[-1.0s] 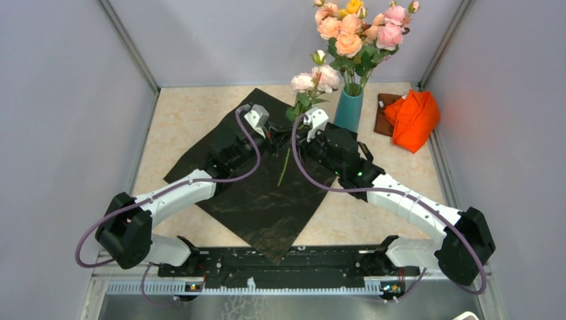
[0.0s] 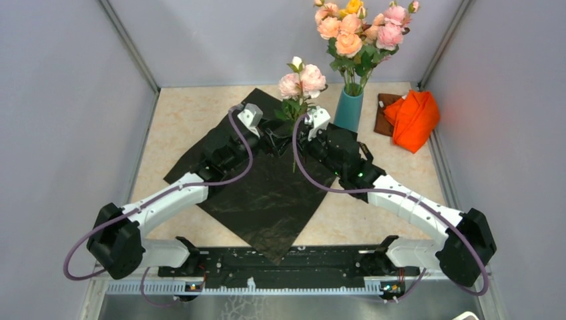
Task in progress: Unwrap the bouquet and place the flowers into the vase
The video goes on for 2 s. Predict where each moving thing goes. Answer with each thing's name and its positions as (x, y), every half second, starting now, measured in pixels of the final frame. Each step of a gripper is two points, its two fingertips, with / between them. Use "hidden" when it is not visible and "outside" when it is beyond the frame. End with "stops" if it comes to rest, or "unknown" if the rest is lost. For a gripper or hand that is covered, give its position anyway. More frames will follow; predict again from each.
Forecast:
pale pink rose stem: (298, 98) (335, 52) (381, 20) (375, 35) (342, 59)
left gripper: (283, 126)/(291, 140) (267, 147)/(283, 161) (264, 162)/(280, 175) (263, 166)/(277, 179) (262, 166)/(276, 179)
right gripper: (293, 138)/(297, 133) (324, 97)/(329, 94) (358, 68)/(362, 65) (355, 83)/(359, 78) (344, 88)/(352, 80)

